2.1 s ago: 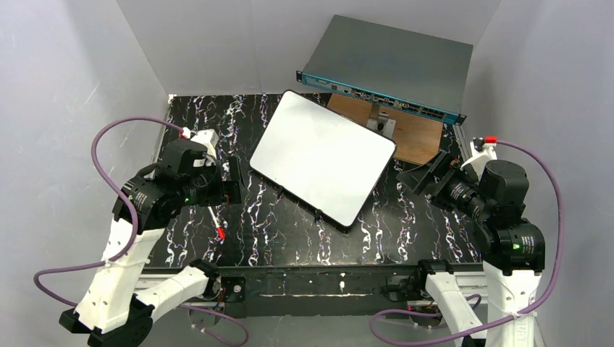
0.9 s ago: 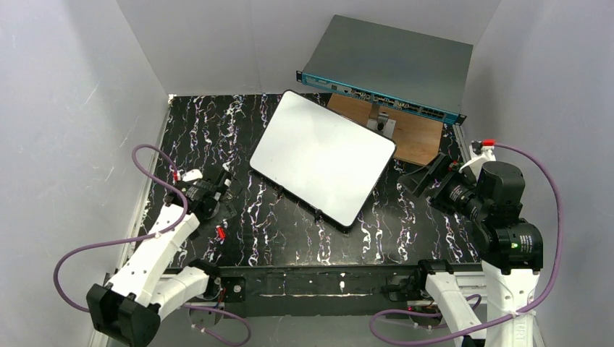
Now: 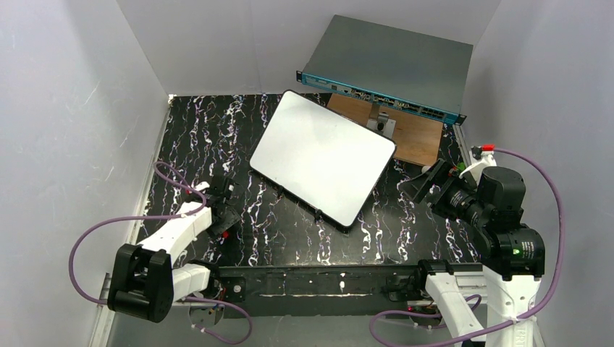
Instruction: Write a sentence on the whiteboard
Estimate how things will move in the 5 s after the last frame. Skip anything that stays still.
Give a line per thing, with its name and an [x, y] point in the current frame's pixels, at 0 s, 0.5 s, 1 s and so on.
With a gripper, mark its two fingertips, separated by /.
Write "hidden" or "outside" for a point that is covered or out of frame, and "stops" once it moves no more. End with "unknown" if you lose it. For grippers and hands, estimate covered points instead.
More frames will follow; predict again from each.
white marker pen: [218, 218] [226, 211] [235, 207] [247, 194] [259, 179] [288, 163] [319, 147] [342, 143] [357, 150] [372, 155] [388, 147]
red marker cap: [224, 233] [232, 226] [241, 222] [250, 215] [256, 202] [278, 188] [304, 175] [322, 171] [335, 175] [347, 178] [357, 163]
robot's left gripper: [220, 233]/[232, 224] [227, 225]/[231, 221] [238, 218]/[240, 217] [249, 210]/[251, 210] [256, 197]/[258, 197] [279, 172]/[280, 172] [310, 164]/[310, 164] [338, 167]/[338, 167] [349, 172]/[349, 172] [345, 170]/[351, 173] [345, 167]/[354, 174]
robot's right gripper: [402, 183]/[424, 195] [401, 184]/[424, 196] [400, 185]/[424, 196] [393, 183]/[412, 192] [381, 182]/[394, 188] [373, 177]/[373, 179] [373, 158]/[370, 156] [362, 138]/[362, 136] [354, 147]/[354, 147] [365, 142]/[365, 142] [370, 139]/[371, 140]

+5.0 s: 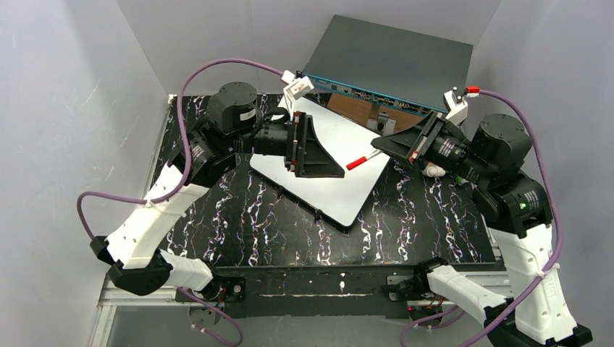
white marker pen: [388, 147] [386, 146] [385, 153] [379, 160] [381, 167] [383, 174] [385, 180] stops
red marker cap: [357, 163] [355, 161] [353, 173] [349, 181] [349, 185] [349, 189] [350, 192] [353, 190] [354, 190] [355, 190] [347, 189]
robot's left gripper: [338, 163]/[346, 171] [351, 174]/[358, 178] [368, 176]/[373, 180] [368, 177]/[371, 179] [363, 188]/[364, 190] [368, 193]/[369, 193] [357, 204]/[358, 205] [354, 207]/[355, 208] [361, 202]/[361, 204] [361, 201]/[362, 203] [361, 197]/[364, 200]
robot's right gripper: [373, 140]/[373, 141] [370, 137]/[370, 138] [367, 147]/[366, 147] [369, 151]/[368, 151] [370, 152]/[370, 152] [373, 153]/[373, 153] [373, 169]/[372, 168] [370, 169]/[369, 169] [368, 172]/[367, 172] stops

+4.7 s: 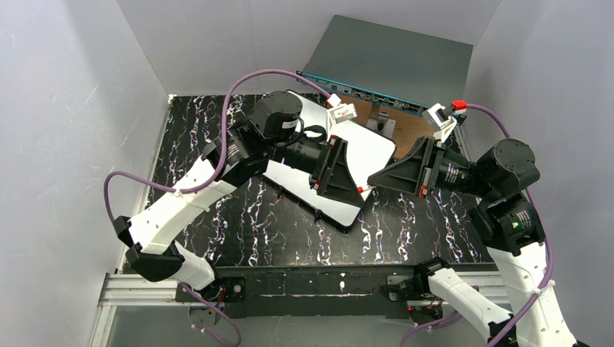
white marker pen: [389, 180] [382, 182] [378, 185] [385, 188] [388, 190] [389, 192] [390, 193] [392, 192] stops
red marker cap: [355, 191] [341, 188] [319, 185] hidden hidden [242, 222] [243, 227] stops
robot's left gripper: [360, 196]/[365, 202] [361, 197]/[362, 198] [318, 186]/[320, 188] [270, 188]/[273, 189] [246, 218]/[249, 217] [233, 220]/[248, 211] [228, 205]/[249, 191] [246, 150]/[265, 142] [257, 123]/[269, 118] [262, 127]/[272, 123] [262, 143]/[272, 139]
robot's right gripper: [367, 176]/[367, 176] [366, 175]/[366, 175] [369, 179]/[370, 180] [379, 181]/[380, 182] [383, 184]/[384, 186] [382, 185]/[384, 186] [384, 188]/[385, 189] [386, 187]/[387, 188] stops

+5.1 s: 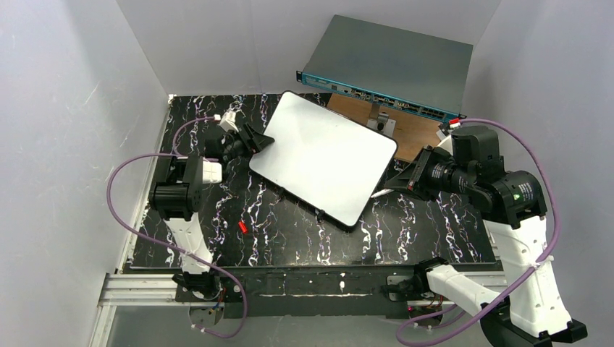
black-framed whiteboard: [323, 158] [322, 161] [321, 165] [320, 168] [320, 171] stops
robot's left gripper: [263, 142]/[273, 138] [260, 157]/[268, 154] [257, 168]/[266, 168] [252, 183]/[264, 186] [247, 182]/[262, 188] [249, 122]/[263, 129] [268, 106]/[278, 108] [292, 106]/[299, 107] [298, 124]/[303, 123] [299, 133]/[302, 132] [300, 134]/[303, 134]

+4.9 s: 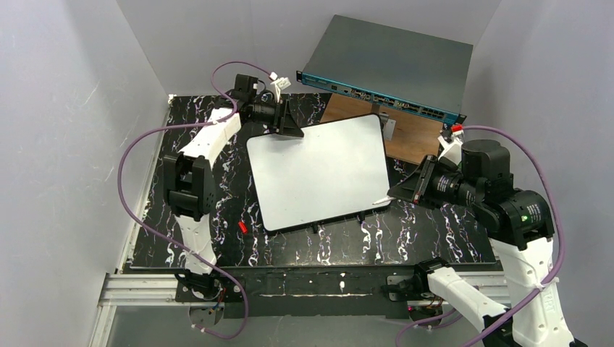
white marker pen: [394, 197] [391, 194] [390, 194] [390, 196] [386, 192] [379, 185] [353, 180] [327, 175] [301, 170] [293, 168] [292, 167]
robot's left gripper: [300, 133]/[304, 134] [301, 136]/[305, 139] [303, 137]/[307, 141] [309, 142]/[310, 144] [312, 152]/[312, 154] [310, 152]/[310, 153] [312, 148]/[313, 149] [312, 144]/[313, 146] [310, 145]/[312, 147] stops
robot's right gripper: [389, 191]/[391, 191] [383, 188]/[384, 189] [383, 190]/[384, 191] [383, 192]/[385, 192] [381, 191]/[382, 191] [371, 177]/[372, 178] [358, 165]/[359, 165] [331, 177]/[332, 176] [301, 176]/[302, 174] [287, 165]/[287, 163] [284, 163]/[285, 162]

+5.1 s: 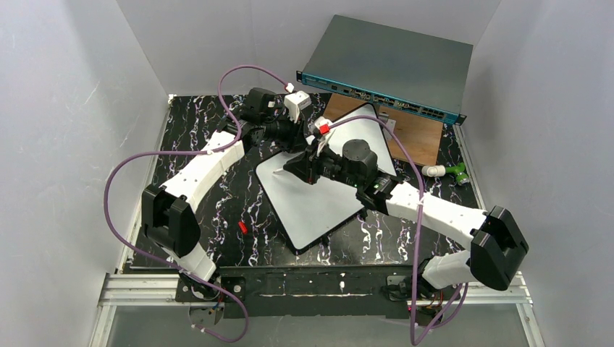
robot's right gripper: [284, 164]/[285, 163] [285, 170]/[286, 169] [288, 176]/[290, 175] [287, 174]/[288, 173] [282, 164]/[283, 163] [286, 160]/[287, 158] [293, 162]/[294, 161] [289, 168]/[290, 167] [283, 170]/[284, 169] [288, 169]/[289, 168] [295, 170]/[296, 169]

